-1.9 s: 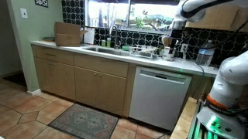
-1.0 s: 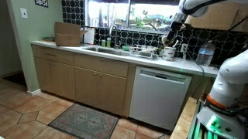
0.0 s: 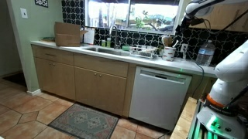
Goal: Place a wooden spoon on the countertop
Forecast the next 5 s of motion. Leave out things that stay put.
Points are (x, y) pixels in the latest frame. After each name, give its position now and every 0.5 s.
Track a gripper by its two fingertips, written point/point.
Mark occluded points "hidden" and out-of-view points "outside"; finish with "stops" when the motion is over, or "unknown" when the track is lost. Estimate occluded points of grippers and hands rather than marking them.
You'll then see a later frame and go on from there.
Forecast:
gripper: (182, 32)/(176, 35) (182, 32)/(176, 34) (180, 33)/(174, 35) (175, 36)/(169, 37) (173, 38)/(168, 39) (171, 38)/(166, 40) (170, 39)/(165, 40) (170, 39)/(165, 40) (167, 39)/(165, 40) (166, 39)/(164, 40) (165, 39)/(165, 40)

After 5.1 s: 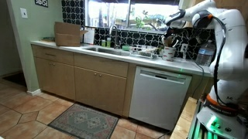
wooden spoon: (169, 47) (169, 45) (170, 39) (173, 37) (177, 39) (179, 43) (179, 47) (178, 51) (178, 52) (178, 53) (177, 56)
gripper: (165, 39)/(165, 39) (165, 36)/(165, 37) (167, 31)/(167, 31) (170, 27)/(170, 27) (175, 29)/(175, 29) (174, 37)/(173, 37) (172, 42)/(172, 43) (172, 45)/(172, 45) (171, 46)/(171, 46) (170, 47)/(169, 47) (168, 51)/(167, 51)

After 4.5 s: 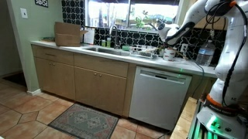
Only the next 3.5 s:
wooden spoon: (178, 53) (177, 56) (176, 59) (176, 60) (176, 61) stops
gripper: (170, 47)/(169, 47) (168, 51)/(167, 51) (167, 55)/(167, 55) (167, 56)/(167, 57) (167, 55)/(166, 58) (167, 54)/(164, 60) (168, 53)/(165, 59) (172, 48)/(169, 53)

